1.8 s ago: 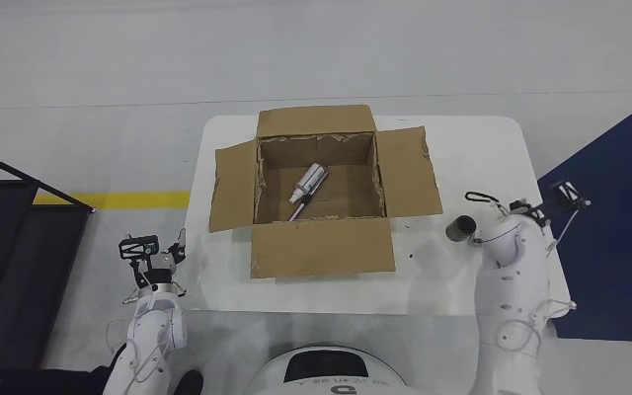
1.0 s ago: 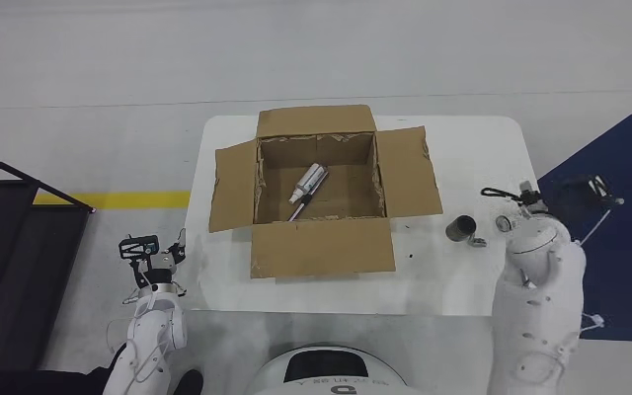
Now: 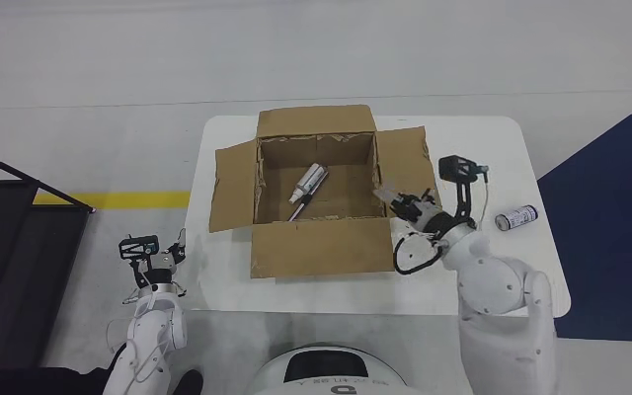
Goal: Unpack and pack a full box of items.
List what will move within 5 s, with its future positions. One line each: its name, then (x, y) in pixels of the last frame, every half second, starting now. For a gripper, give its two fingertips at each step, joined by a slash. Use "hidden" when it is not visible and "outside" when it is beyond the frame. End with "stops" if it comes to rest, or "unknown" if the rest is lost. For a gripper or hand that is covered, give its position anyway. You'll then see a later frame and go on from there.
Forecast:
long metal rod: (308, 197) (308, 197) (308, 197) (308, 197) (312, 195) (319, 194) hidden hidden (321, 192) stops
robot's right gripper: (373, 186)/(418, 194) (299, 188)/(333, 188) (299, 193)/(320, 192) (301, 194)/(321, 190) (313, 195)/(335, 192) (321, 192)/(327, 192) (302, 180)/(331, 182) (294, 181)/(343, 185) (298, 178)/(348, 187) (318, 190)/(346, 193) (316, 194)/(340, 197)

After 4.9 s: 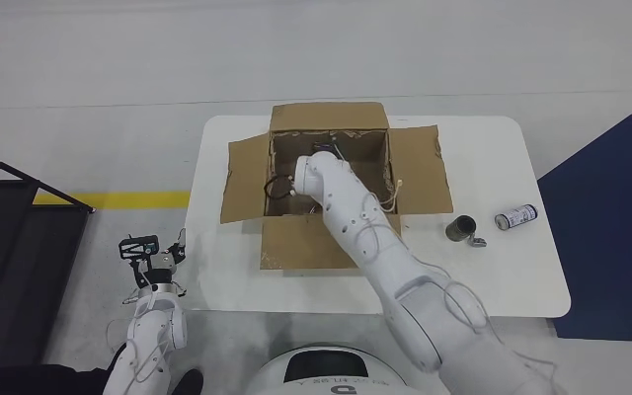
robot's right gripper: (315, 193)/(339, 196) (321, 198)/(337, 200) (324, 193)/(325, 193) (323, 177)/(325, 178) (327, 178)/(329, 179) (324, 171)/(325, 172) (325, 177)/(326, 178) (331, 184)/(332, 184) (333, 189)/(341, 190) (326, 190)/(344, 192) (334, 190)/(342, 191)

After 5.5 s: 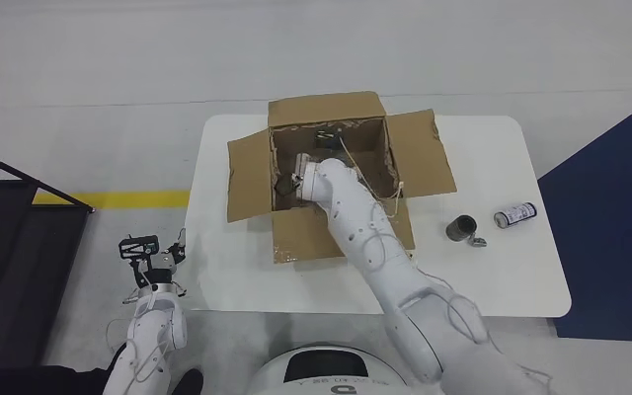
long metal rod: hidden (327, 162) (372, 170) (427, 192) (482, 218) (524, 239) (519, 239) (513, 240) (508, 239) (506, 236) (504, 234)
robot's right gripper: (328, 178)/(329, 178) (325, 163)/(326, 163) (364, 157)/(365, 157) (434, 203)/(434, 204) (470, 209)/(471, 209) (524, 237)/(524, 238) (528, 246)/(528, 247) (523, 246)/(523, 247) (519, 240)/(521, 248) (529, 236)/(531, 245) (533, 211)/(537, 252)

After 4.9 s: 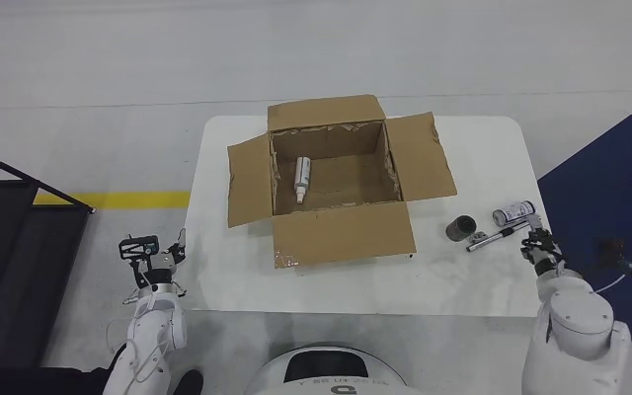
robot's right gripper: (533, 213)/(536, 247) (506, 178)/(510, 216) (400, 171)/(426, 194) (324, 156)/(367, 164) (288, 155)/(340, 160) (280, 170)/(332, 170) (276, 176)/(326, 173) (289, 182)/(321, 180) (315, 161)/(332, 164) (322, 155)/(346, 159) (331, 170)/(354, 171)

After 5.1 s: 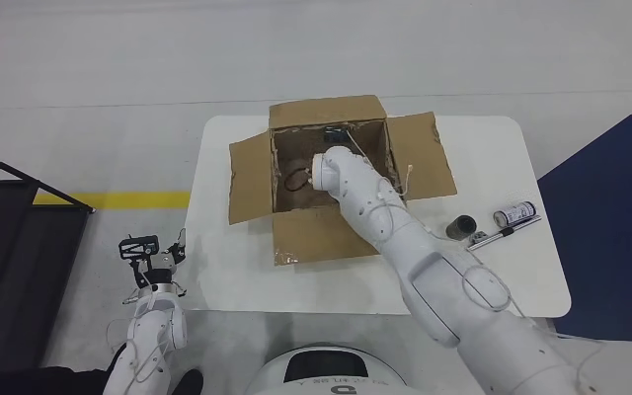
white spray bottle: hidden (307, 157) (360, 151) (404, 157) (509, 225) (500, 261) (496, 264) stops
robot's right gripper: (333, 173)/(354, 173) (309, 159)/(321, 159) (346, 141)/(356, 145) (393, 149)/(402, 155) (508, 218)/(510, 228) (497, 254)/(500, 266) (488, 254)/(494, 273) (499, 253)/(505, 279) (527, 231)/(530, 282) (527, 231)/(533, 282) (494, 240)/(520, 283)

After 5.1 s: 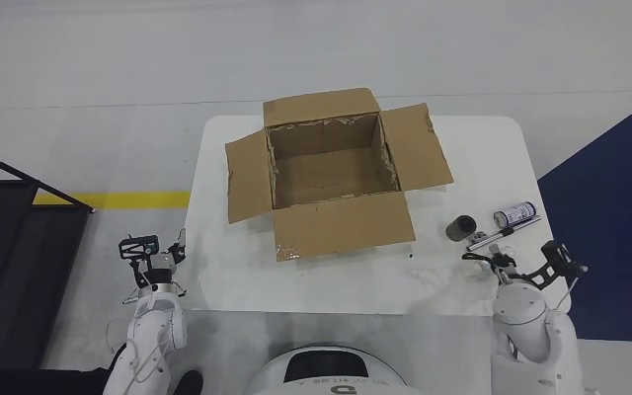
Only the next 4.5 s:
white spray bottle: (493, 263) (495, 260) (496, 257) (490, 242) (413, 214) (332, 176) hidden hidden hidden (336, 188)
robot's right gripper: (493, 243)/(516, 280) (490, 253)/(505, 274) (500, 252)/(505, 261) (499, 247)/(501, 256) (422, 201)/(426, 206) (311, 170)/(320, 175) (323, 161)/(333, 166) (350, 140)/(395, 174) (501, 164)/(512, 217) (501, 175)/(521, 228)

